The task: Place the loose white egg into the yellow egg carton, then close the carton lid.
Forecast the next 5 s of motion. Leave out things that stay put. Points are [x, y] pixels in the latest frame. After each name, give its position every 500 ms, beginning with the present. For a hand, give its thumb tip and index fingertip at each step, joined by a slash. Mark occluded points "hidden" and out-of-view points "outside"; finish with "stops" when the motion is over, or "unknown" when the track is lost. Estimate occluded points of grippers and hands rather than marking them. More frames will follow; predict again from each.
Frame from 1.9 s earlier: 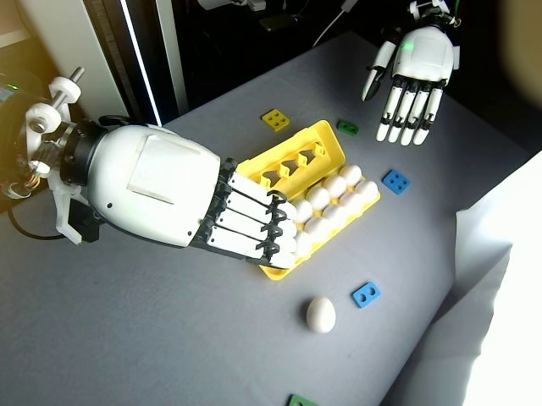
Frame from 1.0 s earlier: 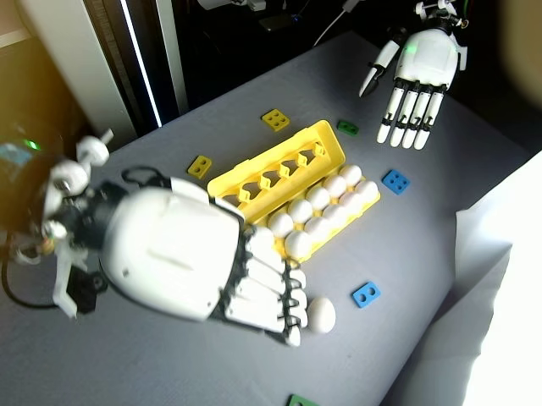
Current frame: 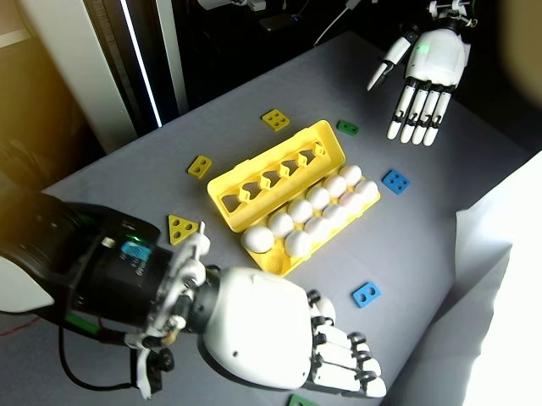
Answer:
left robot hand: [292, 300]/[330, 315] [309, 301]/[350, 311] [325, 303]/[369, 307] [328, 305]/[373, 307] [327, 307]/[374, 308] [319, 308]/[362, 305] [313, 309]/[351, 306] [310, 311]/[343, 308] [310, 311]/[340, 308] stops
right robot hand: [368, 89]/[390, 138] [354, 81]/[366, 129] [340, 73]/[342, 121] [337, 73]/[338, 122] [338, 76]/[340, 125] [339, 78]/[341, 127] stops

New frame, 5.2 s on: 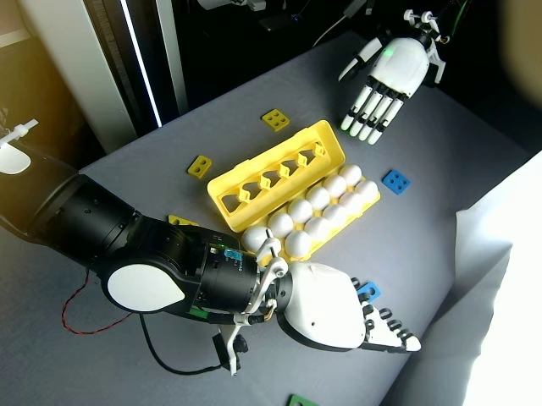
left robot hand: [309, 311]/[337, 310] [302, 289]/[332, 289] [278, 276]/[307, 277] [266, 265]/[295, 268] [264, 260]/[293, 263] [264, 260]/[294, 263] [262, 259]/[296, 263] [261, 257]/[298, 264] [259, 256]/[300, 264] [238, 256]/[278, 267] [203, 257]/[241, 271]
right robot hand: [340, 80]/[343, 129] [340, 81]/[344, 129] [340, 81]/[344, 129] [340, 81]/[344, 129] [340, 81]/[345, 129] [341, 81]/[346, 130] [341, 81]/[345, 130] [339, 81]/[344, 130] [338, 80]/[343, 130] [330, 79]/[333, 129] [318, 77]/[318, 126]

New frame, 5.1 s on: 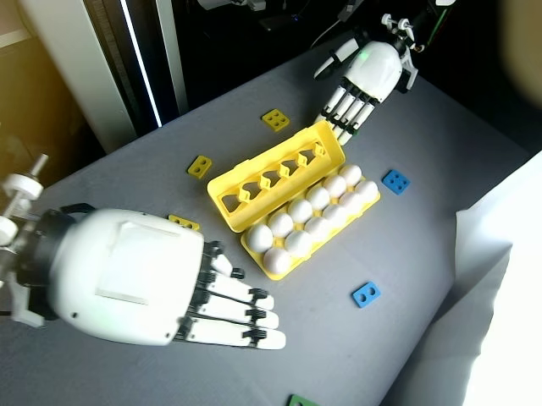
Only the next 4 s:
yellow egg carton lid: [276, 176] [276, 176] [279, 173] [291, 185] [302, 197] [313, 209] stops
left robot hand: [196, 257]/[234, 272] [191, 230]/[258, 265] [174, 228]/[243, 292] [176, 223]/[244, 283] [178, 218]/[244, 273] [180, 213]/[245, 264] [180, 209]/[246, 259] stops
right robot hand: [315, 77]/[315, 125] [305, 80]/[304, 129] [302, 79]/[302, 129] [316, 80]/[319, 129] [329, 81]/[337, 130] [343, 81]/[355, 130] [349, 36]/[355, 81] [351, 45]/[362, 93] [346, 52]/[355, 101]

